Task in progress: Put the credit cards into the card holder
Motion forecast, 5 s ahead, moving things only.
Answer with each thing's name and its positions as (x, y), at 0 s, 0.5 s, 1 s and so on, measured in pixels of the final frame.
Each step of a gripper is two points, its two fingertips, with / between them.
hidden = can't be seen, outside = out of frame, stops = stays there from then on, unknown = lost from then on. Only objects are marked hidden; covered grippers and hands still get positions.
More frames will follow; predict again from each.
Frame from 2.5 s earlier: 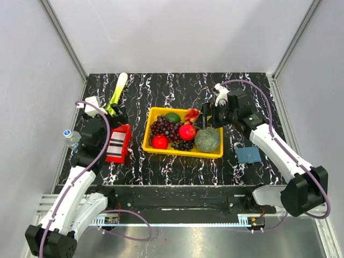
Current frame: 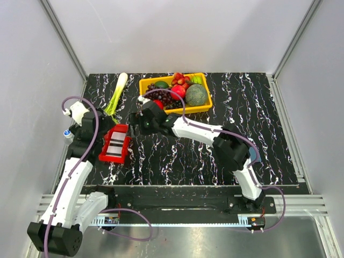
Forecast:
red bin of credit cards: (115, 143) (115, 143) (121, 143) (141, 147) (186, 142) (211, 138) (221, 130) (225, 121) stops
blue card holder: (248, 155) (248, 155) (248, 155) (248, 155) (248, 155) (248, 155) (248, 155) (248, 155) (248, 155) (246, 154) (239, 152)
robot's left gripper: (90, 132)/(106, 119) (86, 136)/(101, 123) (87, 136)/(103, 123) (93, 133)/(109, 121) (118, 127)/(134, 121) (153, 129)/(168, 129) (162, 123)/(176, 123) (161, 113)/(174, 112) (161, 120)/(174, 120) (162, 118)/(175, 120) (163, 121)/(176, 123)
robot's right gripper: (128, 134)/(143, 131) (122, 135)/(134, 134) (130, 135)/(135, 133) (148, 135)/(148, 135) (196, 132)/(196, 132) (224, 131)/(224, 132) (237, 127)/(237, 127) (232, 120)/(242, 126) (252, 132)/(265, 146) (249, 145)/(261, 158) (233, 151)/(241, 160)

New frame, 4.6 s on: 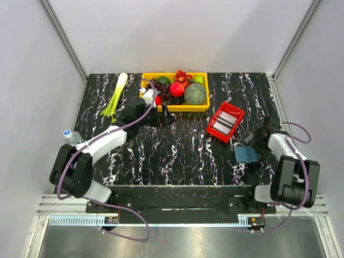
red bin of credit cards: (225, 121) (225, 121) (225, 121) (224, 121) (223, 119) (221, 118) (219, 119) (220, 120) (223, 121) stops
blue card holder: (246, 154) (239, 152) (238, 152) (224, 150) (200, 146) (182, 144) stops
robot's left gripper: (162, 118)/(175, 120) (163, 122)/(176, 123) (165, 123)/(177, 125) (165, 123)/(178, 125) (164, 125)/(177, 127) (155, 131)/(169, 131) (155, 131)/(170, 131) (155, 132)/(170, 132) (161, 135)/(174, 136) (167, 143)/(176, 143) (173, 147)/(176, 147)
robot's right gripper: (247, 146)/(258, 158) (228, 152)/(237, 161) (237, 134)/(250, 141) (230, 146)/(242, 153) (204, 142)/(215, 149) (175, 141)/(187, 145) (203, 115)/(217, 120) (210, 129)/(225, 132) (200, 125)/(210, 129) (184, 142)/(192, 146) (182, 142)/(187, 145)

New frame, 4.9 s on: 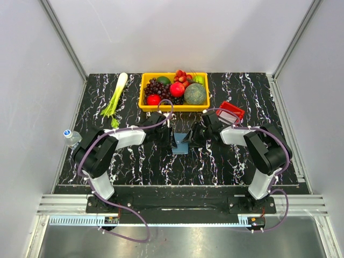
blue card holder: (180, 144) (181, 143) (182, 143) (182, 141) (183, 144) (183, 144) (184, 144) (181, 145) (177, 146) (176, 149) (174, 150)
robot's left gripper: (172, 147)/(177, 147) (175, 146)/(175, 146) (176, 146)/(176, 146) (170, 138)/(179, 140) (173, 141)/(180, 146) (175, 141)/(183, 147) (179, 142)/(180, 143) (178, 143)/(178, 143) (172, 136)/(172, 136) (173, 134)/(173, 134) (166, 144)/(166, 144)
robot's right gripper: (182, 142)/(187, 145) (183, 142)/(188, 145) (187, 143)/(188, 143) (189, 142)/(189, 142) (187, 141)/(187, 141) (188, 142)/(188, 142) (189, 143)/(189, 143) (190, 145)/(190, 145) (188, 143)/(195, 144) (185, 137)/(192, 140) (182, 147)/(189, 149)

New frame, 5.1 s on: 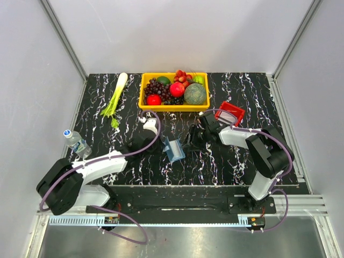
blue card holder: (174, 150) (169, 151) (167, 152) (166, 153) (166, 153) (168, 153) (170, 151) (172, 150) stops
robot's left gripper: (163, 145)/(164, 145) (151, 155)/(152, 155) (150, 152)/(151, 152) (154, 148)/(154, 148) (158, 142)/(159, 142) (155, 146)/(155, 146) (152, 133)/(165, 132) (172, 136)/(177, 136) (175, 143)/(181, 143) (176, 149)/(184, 150) (176, 148)/(184, 149)
robot's right gripper: (182, 146)/(188, 149) (181, 146)/(187, 148) (177, 135)/(183, 136) (165, 146)/(172, 147) (167, 146)/(174, 146) (176, 147)/(176, 147) (179, 140)/(179, 140) (181, 142)/(181, 142) (183, 144)/(183, 144) (186, 146)/(187, 146) (197, 128)/(202, 129)

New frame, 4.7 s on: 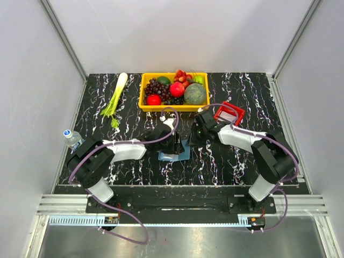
red bin of credit cards: (227, 121) (227, 122) (226, 122) (222, 123) (215, 125) (210, 125) (211, 126) (213, 131) stops
robot's right gripper: (187, 144)/(190, 145) (209, 121)/(215, 122) (221, 122)/(228, 123) (215, 131)/(223, 133) (200, 131)/(210, 136) (211, 110)/(222, 112) (216, 115)/(226, 117) (221, 126)/(231, 129) (210, 128)/(218, 129) (204, 135)/(214, 134) (209, 133)/(213, 132)

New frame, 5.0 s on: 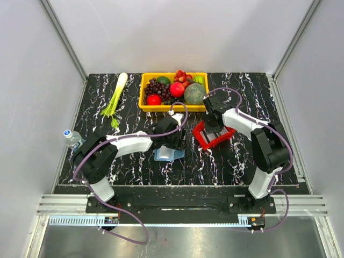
red bin of credit cards: (214, 132) (217, 130) (218, 130) (219, 130) (221, 130) (221, 130) (221, 130) (221, 130) (219, 131) (215, 132) (210, 133)
robot's right gripper: (209, 133)/(212, 132) (210, 129)/(210, 129) (211, 129)/(211, 129) (212, 129)/(212, 129) (214, 130)/(215, 130) (215, 130)/(215, 130) (213, 130)/(213, 130) (205, 132)/(209, 132) (202, 132)/(208, 132) (201, 132)/(203, 132) (200, 133)/(200, 133)

